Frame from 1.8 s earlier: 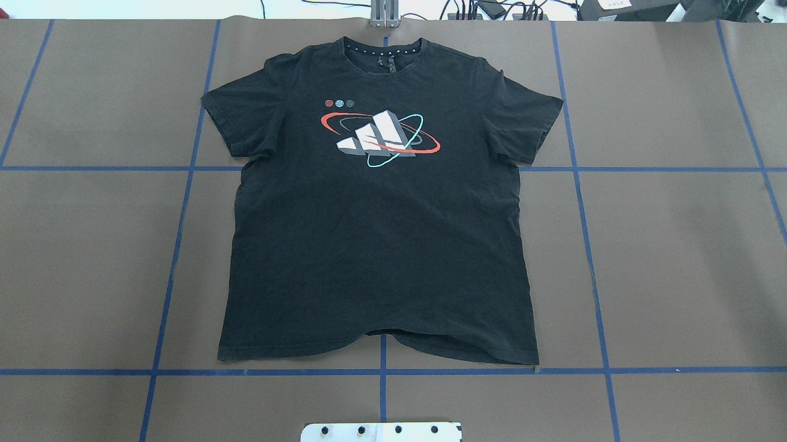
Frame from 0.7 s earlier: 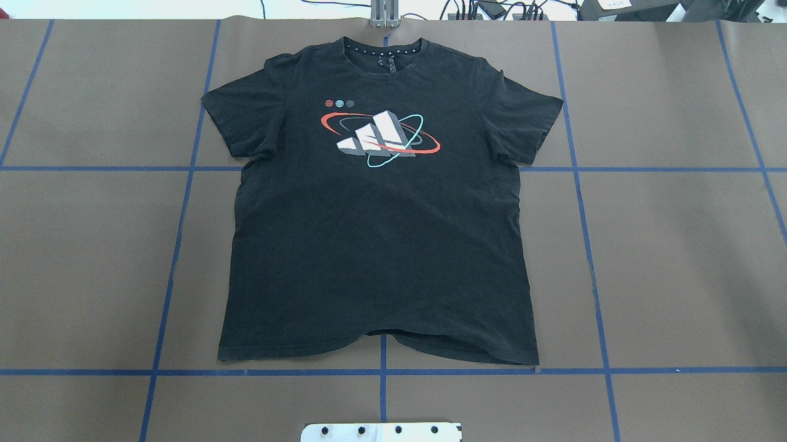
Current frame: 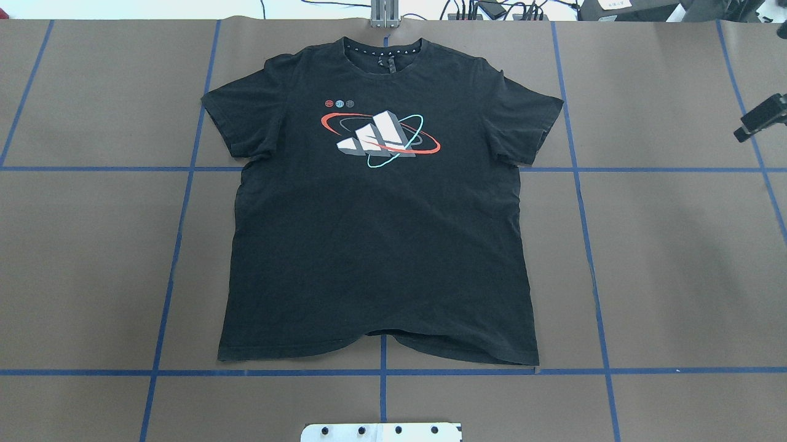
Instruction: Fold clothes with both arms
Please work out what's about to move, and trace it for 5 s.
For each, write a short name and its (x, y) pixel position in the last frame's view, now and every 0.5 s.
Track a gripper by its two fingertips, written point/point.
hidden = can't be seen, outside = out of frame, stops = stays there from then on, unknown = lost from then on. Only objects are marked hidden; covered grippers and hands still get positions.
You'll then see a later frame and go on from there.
robot's left gripper: outside outside outside/(9, 91) outside/(28, 100) stops
robot's right gripper: (742, 140)/(786, 126) (666, 99)/(707, 86) (594, 83)/(633, 77) (545, 87)/(582, 83) (540, 97)/(572, 92) (547, 105)/(569, 101) (553, 101)/(556, 100) (544, 87)/(544, 87) (499, 75)/(500, 75) (445, 82)/(446, 83) (429, 84)/(429, 84)

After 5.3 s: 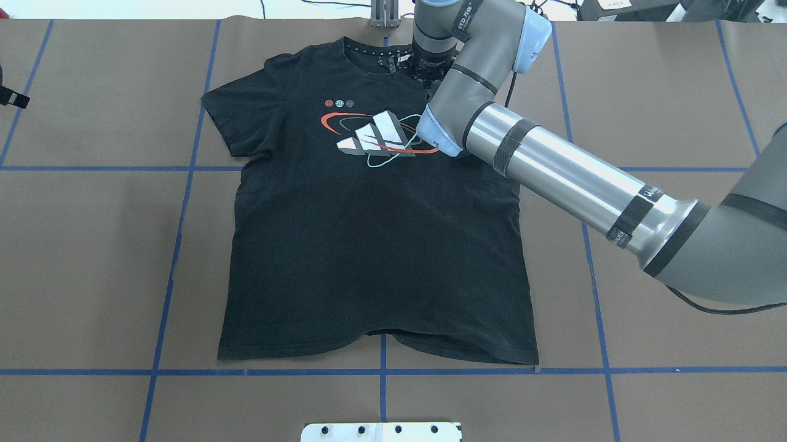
robot's left gripper: outside/(27, 103) (6, 88)/(40, 106) (53, 81)/(91, 93) (120, 87)/(159, 92) (166, 92)/(206, 92) (181, 92)/(218, 92) (198, 99)/(219, 99) (208, 98)/(212, 98) (214, 88)/(215, 88) (247, 86)/(248, 86) (311, 102)/(312, 101)
robot's right gripper: (426, 85)/(426, 85) (416, 83)/(429, 84) (406, 64)/(448, 68) (453, 66)/(496, 66) (533, 83)/(575, 79) (547, 88)/(588, 83) stops

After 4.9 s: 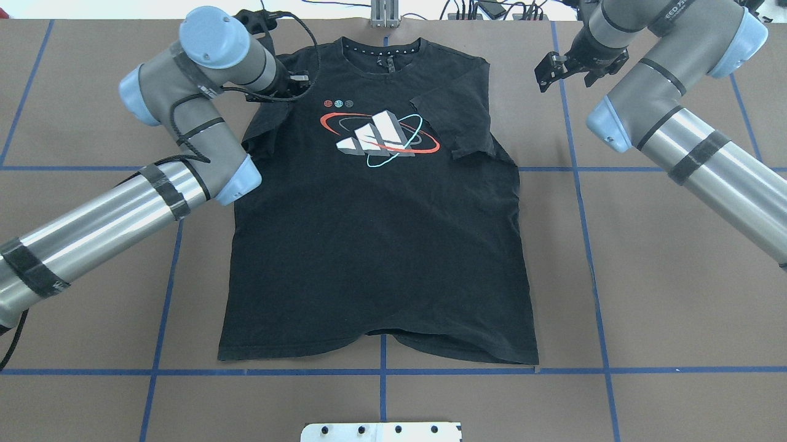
robot's left gripper: (302, 101)/(303, 101) (326, 100)/(328, 100) (323, 96)/(346, 89) (287, 126)/(328, 118) (241, 188)/(282, 183) (215, 269)/(257, 268) (225, 327)/(268, 325) (212, 340)/(256, 338) (214, 348)/(255, 346) (230, 350)/(246, 350) (235, 349)/(236, 349)
robot's right gripper: (542, 89)/(584, 84) (541, 92)/(583, 87) (539, 92)/(581, 87) (535, 109)/(578, 107) (537, 186)/(582, 187) (544, 265)/(592, 267) (549, 287)/(598, 289) stops

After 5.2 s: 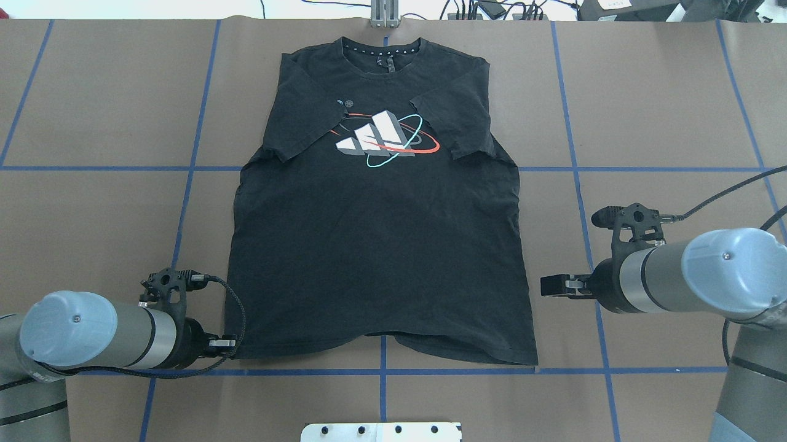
black printed T-shirt: (380, 207) (380, 207) (380, 207) (380, 208) (380, 210) (380, 210) (380, 210) (381, 227) (382, 265) (383, 265) (383, 236)
robot's left gripper: (232, 350)/(233, 349) (232, 350)/(233, 350) (233, 350)/(234, 350) (233, 353)/(234, 353) (234, 355)/(235, 355) (235, 355)/(237, 355) (236, 354)/(237, 354) (236, 362)/(237, 362) (221, 394)/(222, 394) (201, 390)/(203, 390) (222, 282)/(224, 282)
robot's right gripper: (545, 290)/(595, 292) (526, 311)/(574, 317) (508, 335)/(555, 342) (505, 345)/(548, 349) (512, 348)/(541, 351) (519, 349)/(530, 351) (525, 349)/(525, 349) (526, 355)/(527, 355) (548, 391)/(548, 391) (560, 402)/(561, 402) (551, 329)/(552, 329)

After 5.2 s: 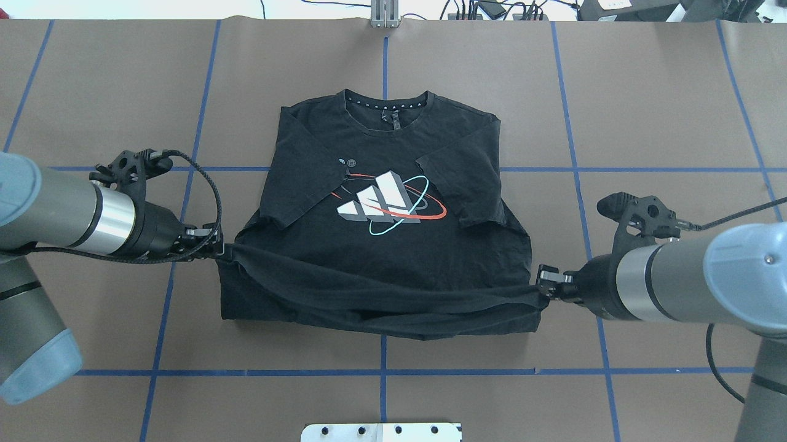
black printed T-shirt: (384, 226) (383, 211) (382, 198) (382, 190) (382, 183) (381, 175) stops
robot's left gripper: (230, 250)/(231, 250) (232, 197)/(233, 197) (236, 154)/(237, 153) (252, 116)/(253, 115) (256, 101)/(257, 100) (258, 96)/(259, 95) (248, 107)/(250, 107) (242, 100)/(262, 102) (211, 103)/(250, 109) (194, 155)/(232, 162) (213, 218)/(249, 222)
robot's right gripper: (544, 295)/(545, 296) (552, 226)/(552, 226) (536, 169)/(537, 169) (527, 128)/(528, 129) (527, 111)/(527, 111) (520, 108)/(521, 108) (521, 110)/(521, 110) (527, 110)/(530, 111) (511, 100)/(551, 108) (509, 112)/(554, 118) (507, 125)/(553, 130)

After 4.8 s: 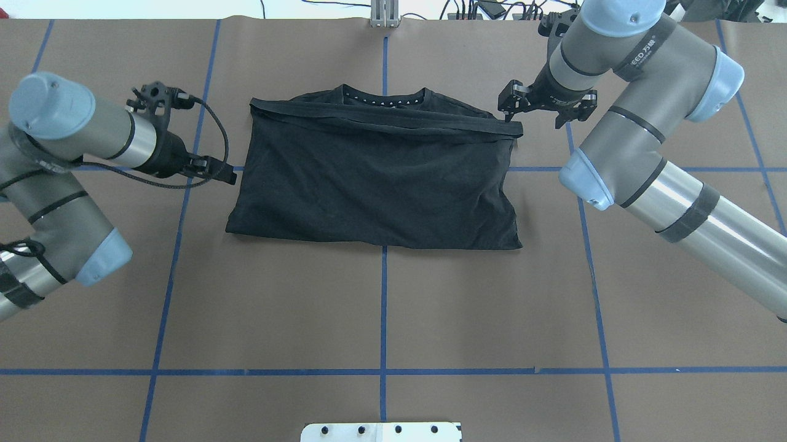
black printed T-shirt: (379, 172) (379, 172) (379, 172) (379, 172) (349, 173) (322, 169) (303, 155) (287, 144) stops
robot's left gripper: (204, 194)/(241, 200) (218, 227)/(253, 232) (230, 232)/(251, 235) (240, 233)/(242, 233) (209, 214)/(211, 214) (163, 149)/(164, 149) (169, 83)/(170, 84) (147, 65)/(163, 72) (124, 74)/(160, 89) stops
robot's right gripper: (507, 121)/(553, 127) (506, 125)/(552, 131) (506, 125)/(552, 131) (504, 126)/(551, 132) (502, 130)/(548, 135) (498, 134)/(543, 139) (491, 140)/(537, 144) (473, 150)/(518, 153) (412, 144)/(457, 151) (377, 162)/(418, 173) (371, 178)/(405, 188)

